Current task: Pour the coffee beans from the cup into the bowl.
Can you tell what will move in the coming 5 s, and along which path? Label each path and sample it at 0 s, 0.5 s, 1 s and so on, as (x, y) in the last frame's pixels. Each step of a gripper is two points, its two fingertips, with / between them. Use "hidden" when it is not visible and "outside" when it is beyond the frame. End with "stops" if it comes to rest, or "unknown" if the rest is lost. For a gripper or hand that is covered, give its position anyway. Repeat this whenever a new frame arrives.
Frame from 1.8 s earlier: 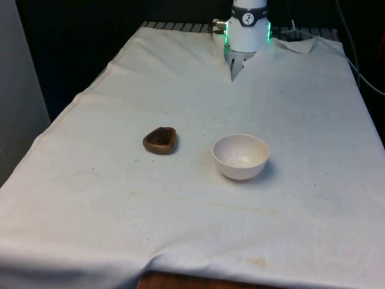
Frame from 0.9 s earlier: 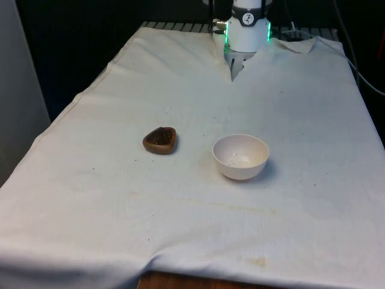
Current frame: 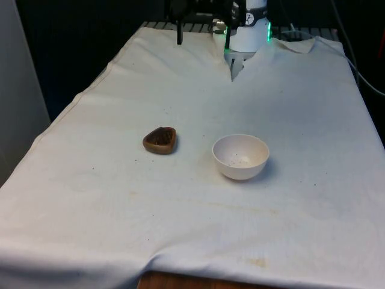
robot gripper: (179, 44)/(227, 49) (167, 56)/(214, 61) (159, 57)/(206, 61) (150, 64)/(197, 65) (143, 70)/(189, 70) (139, 80)/(183, 78) (138, 90)/(181, 87) (137, 105)/(179, 101) (140, 116)/(180, 108) (140, 119)/(178, 108) (140, 123)/(174, 110)

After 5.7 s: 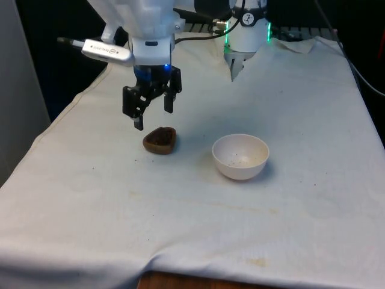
robot gripper: (140, 129)/(169, 112) (135, 138)/(163, 119) (131, 146)/(158, 126) (129, 154)/(154, 134) (129, 159)/(153, 138) (130, 162)/(152, 140) (129, 164)/(151, 142) (129, 165)/(151, 143) (134, 164)/(155, 142) (140, 160)/(160, 139) (140, 158)/(160, 138)

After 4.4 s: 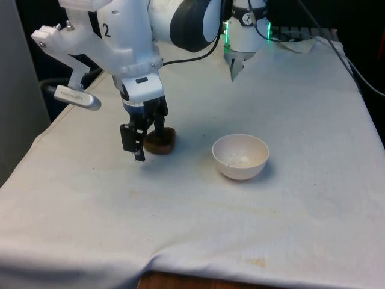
robot gripper: (140, 160)/(160, 139) (140, 158)/(160, 138) (140, 158)/(159, 138) (139, 158)/(159, 137) (138, 158)/(158, 137) (139, 158)/(159, 138) (142, 157)/(157, 141) (148, 154)/(153, 146) (150, 152)/(152, 148) (151, 152)/(153, 148) (154, 151)/(156, 147)

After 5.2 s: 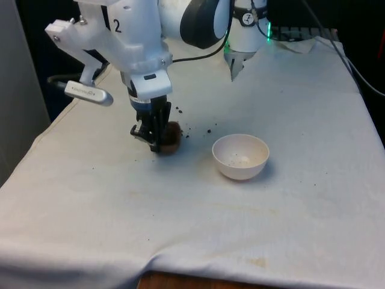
small brown wooden cup: (167, 137) (173, 129) (179, 122) (184, 122) (189, 121) (191, 122) (190, 122) (185, 120) (180, 118) (176, 117) (176, 117)
robot gripper: (155, 151)/(158, 147) (160, 142)/(163, 138) (164, 134)/(167, 131) (168, 133)/(171, 129) (171, 132)/(175, 128) (171, 132)/(174, 128) (168, 131)/(173, 128) (162, 128)/(167, 125) (156, 125)/(161, 122) (152, 123)/(157, 121) (151, 121)/(156, 119)

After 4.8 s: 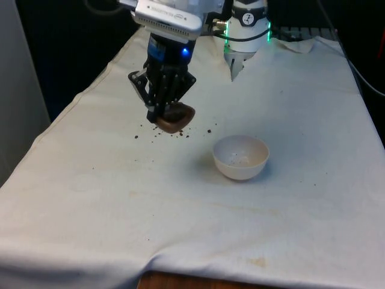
small brown wooden cup: (175, 117) (176, 117) (180, 117) (184, 117) (188, 119) (194, 120) (205, 117) (212, 113) (217, 110) (221, 110) (220, 115)
robot gripper: (151, 122)/(156, 120) (152, 119)/(156, 117) (156, 117)/(160, 116) (160, 116)/(164, 114) (164, 115)/(168, 113) (169, 115)/(173, 114) (179, 110)/(183, 110) (189, 104)/(193, 105) (195, 98)/(199, 100) (200, 97)/(203, 99) (201, 101)/(204, 104)

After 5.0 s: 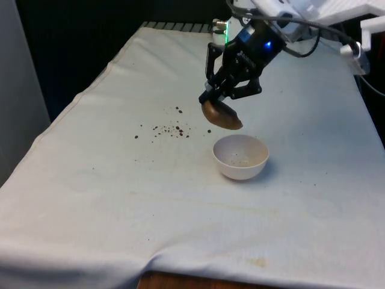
small brown wooden cup: (220, 115) (214, 113) (208, 107) (209, 102) (215, 98) (222, 96) (228, 89) (235, 82) (237, 78) (240, 74) (243, 70)
robot gripper: (201, 101)/(204, 104) (195, 96)/(198, 100) (191, 87)/(194, 91) (195, 80)/(196, 84) (202, 75)/(205, 80) (212, 70)/(214, 76) (221, 63)/(222, 68) (230, 55)/(230, 61) (235, 50)/(235, 56) (241, 46)/(240, 52) (246, 42)/(245, 48)

